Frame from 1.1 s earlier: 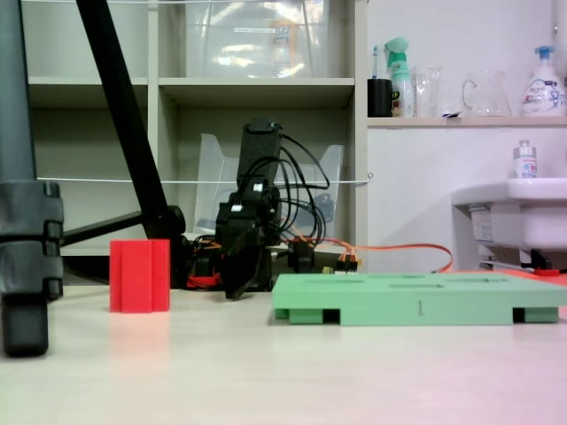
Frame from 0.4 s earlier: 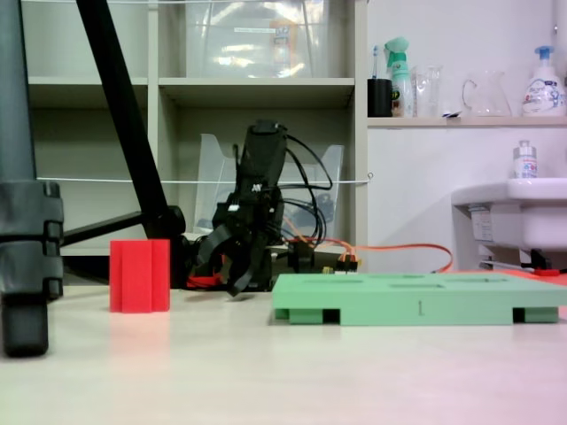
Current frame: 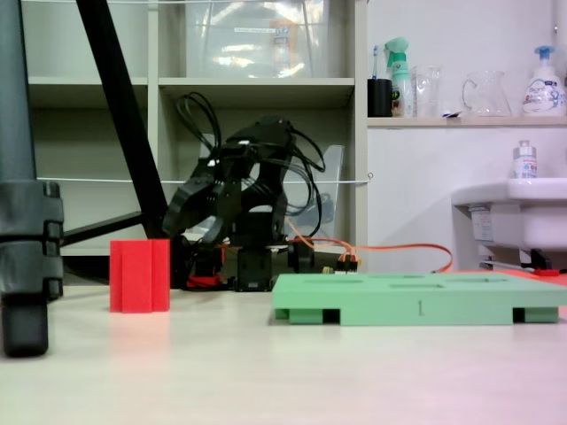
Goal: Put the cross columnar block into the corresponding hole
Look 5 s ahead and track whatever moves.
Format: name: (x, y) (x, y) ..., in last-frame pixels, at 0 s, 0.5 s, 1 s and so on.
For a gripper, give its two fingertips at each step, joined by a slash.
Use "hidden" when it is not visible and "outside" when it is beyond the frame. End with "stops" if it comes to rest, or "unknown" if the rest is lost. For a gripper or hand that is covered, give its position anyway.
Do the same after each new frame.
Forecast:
red cross-shaped block: (140, 275) (140, 275) (140, 275) (144, 275) (149, 272) (200, 226) (320, 204) (417, 214) (440, 228) (462, 242) (478, 264)
gripper: (170, 242)/(194, 248) (114, 199)/(173, 204) (113, 237)/(173, 238) (107, 268)/(168, 268) (117, 270)/(171, 269) (171, 208)/(219, 208) (311, 183)/(359, 174) (416, 216)/(460, 198) (441, 219)/(485, 200) (439, 240)/(484, 222) (451, 265)/(498, 247)

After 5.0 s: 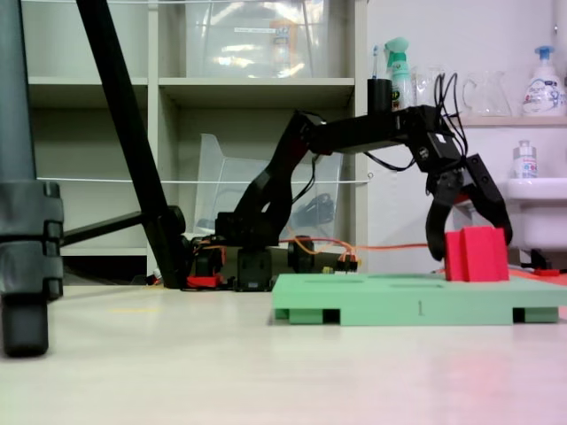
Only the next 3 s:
gripper: (451, 265)/(498, 247) (454, 264)/(508, 242) (411, 90)/(429, 109) (253, 30)/(286, 65) (233, 121)/(247, 160) (247, 258)/(248, 289) (254, 278)/(253, 303)

